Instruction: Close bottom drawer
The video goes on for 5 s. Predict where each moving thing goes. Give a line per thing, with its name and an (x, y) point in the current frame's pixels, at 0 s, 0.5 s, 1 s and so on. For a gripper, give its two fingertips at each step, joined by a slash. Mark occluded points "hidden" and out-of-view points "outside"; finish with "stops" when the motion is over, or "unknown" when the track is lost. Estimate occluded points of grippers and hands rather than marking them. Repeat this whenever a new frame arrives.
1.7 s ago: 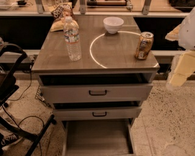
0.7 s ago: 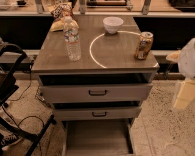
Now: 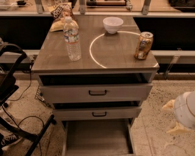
white robot gripper with yellow fingers: (162, 108)/(166, 132) (161, 107)/(166, 140) (160, 106)/(167, 148) (159, 111)/(166, 154) (157, 129)/(164, 155) (159, 137)/(164, 155) (165, 132)/(173, 155) (170, 132)/(174, 153) (162, 145)/(164, 150) (158, 152)/(159, 155) (157, 153)/(158, 155)

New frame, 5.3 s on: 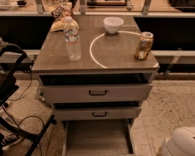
grey drawer with black handle: (99, 140) (99, 140) (99, 140) (99, 140) (99, 140) (99, 140) (99, 140) (99, 140) (99, 140) (99, 139) (98, 135)
white robot gripper with yellow fingers: (157, 153)/(158, 155) (156, 154)/(157, 155) outside outside outside outside outside outside outside outside (108, 153)/(110, 155)

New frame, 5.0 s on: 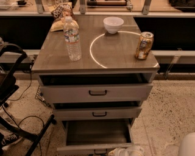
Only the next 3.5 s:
grey drawer with black handle: (98, 135) (98, 132) (98, 130) (98, 123) stops
white robot gripper with yellow fingers: (108, 153)/(110, 155) (110, 148)/(111, 151) (111, 142)/(112, 146) (112, 134)/(113, 138) (112, 131)/(114, 135) (123, 127)/(124, 130) (134, 122)/(135, 126) (151, 119)/(151, 123)

